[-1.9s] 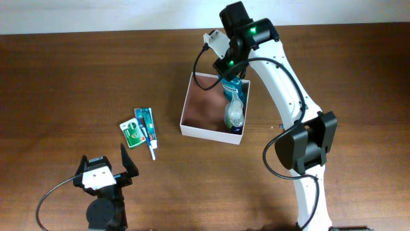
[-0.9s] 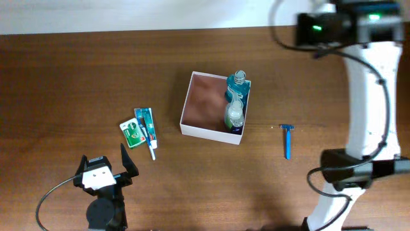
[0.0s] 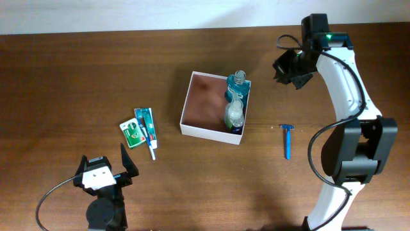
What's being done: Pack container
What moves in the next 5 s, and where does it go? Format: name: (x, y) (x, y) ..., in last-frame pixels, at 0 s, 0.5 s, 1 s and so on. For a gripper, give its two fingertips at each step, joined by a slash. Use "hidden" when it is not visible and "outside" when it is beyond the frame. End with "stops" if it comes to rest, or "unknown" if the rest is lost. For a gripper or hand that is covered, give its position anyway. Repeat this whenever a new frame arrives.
teal mouthwash bottle: (238, 89) (238, 89) (238, 89) (238, 89) (237, 88) (237, 88) (236, 88) (234, 88) (233, 88) (229, 88) (229, 88)
robot's right gripper: (275, 77)/(275, 77) (258, 80)/(258, 81) (255, 82)/(255, 82) (254, 81)/(254, 81) (250, 76)/(250, 76) (252, 76)/(252, 76) (251, 83)/(251, 83) (245, 73)/(245, 74) (251, 76)/(251, 76) (242, 83)/(242, 83) (267, 70)/(275, 82)

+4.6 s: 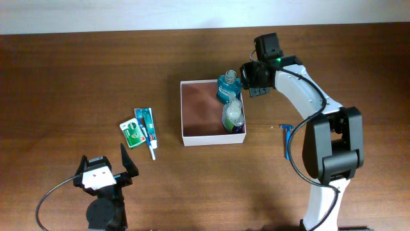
blue razor: (288, 141) (288, 141) (288, 141) (288, 141) (288, 141) (288, 141) (288, 141) (290, 128) (293, 113) (291, 81) (215, 81)
robot's right gripper: (243, 83)/(243, 83) (274, 68)/(288, 83) (312, 95)/(339, 102) (299, 114)/(327, 117) (287, 128)/(313, 130) (277, 141)/(295, 142) (279, 138)/(291, 139) (281, 141)/(292, 142) (287, 143)/(287, 143) (288, 75)/(288, 75) (207, 78)/(207, 78)

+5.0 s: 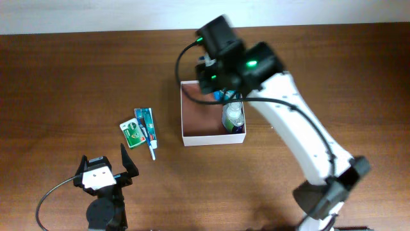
blue razor: (215, 81) (197, 99) (213, 117) stops
robot's left gripper: (86, 155)/(121, 145) (86, 155)/(121, 145) (86, 155)/(121, 145) (86, 155)/(121, 145) (86, 155)/(121, 145) (74, 152)/(110, 139) (59, 107)/(102, 98) (120, 107)/(150, 100) (118, 132)/(145, 118) (120, 137)/(146, 124) (116, 142)/(137, 132)
robot's right gripper: (207, 78)/(207, 78) (189, 93)/(200, 90) (246, 61)/(266, 62) (329, 47)/(366, 59) (331, 47)/(369, 59) stops

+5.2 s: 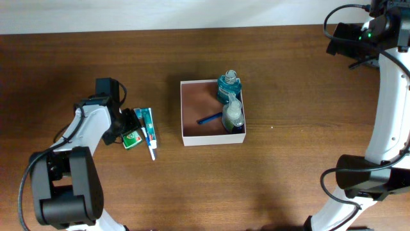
green soap pack: (129, 135) (127, 137) (123, 127) (175, 106) (208, 106) (203, 106) stops
robot's left gripper: (116, 137)/(136, 128) (118, 142)/(136, 133) (118, 131)/(131, 125) (179, 76)/(194, 75) (202, 96)/(221, 97) (138, 96)/(157, 89) (135, 130)/(153, 122) (137, 137)/(150, 129) (136, 132)/(147, 125) (136, 132)/(146, 126) (126, 136)/(140, 126)

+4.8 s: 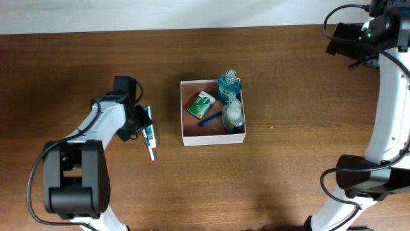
blue and white toothbrush: (144, 134) (140, 136) (140, 136) (143, 135) (148, 134) (152, 101) (196, 91) (203, 111) (208, 112) stops
teal toothpaste tube: (149, 126) (151, 126) (152, 126) (155, 126) (160, 125) stops
robot's left gripper: (131, 134)/(145, 125) (130, 133)/(136, 129) (131, 121)/(132, 121) (143, 131)/(150, 127) (150, 131)/(151, 131) (148, 83)/(149, 82) (202, 84)/(203, 84) (203, 105)/(204, 105) (191, 101)/(212, 104) (151, 95)/(180, 89) (151, 128)/(173, 121)

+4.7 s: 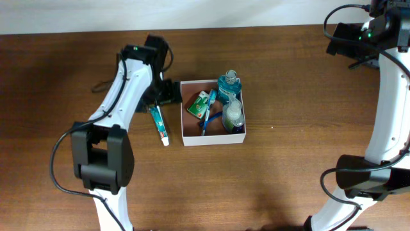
teal toothpaste tube: (160, 125) (160, 120) (159, 114) (169, 81) (199, 92) (210, 115) (213, 120) stops
robot's left gripper: (149, 110)/(176, 103) (154, 135)/(173, 128) (161, 130)/(163, 129) (166, 73)/(168, 73) (210, 91)/(212, 92) (203, 106)/(212, 110) (160, 64)/(193, 67) (68, 68)/(100, 53) stops
robot's right gripper: (334, 48)/(371, 60) (334, 48)/(371, 60) (334, 48)/(371, 60) (334, 48)/(371, 60) (334, 48)/(371, 60) (334, 48)/(371, 60) (334, 48)/(371, 60) (334, 48)/(371, 60) (334, 48)/(371, 60) (336, 35)/(374, 47) outside

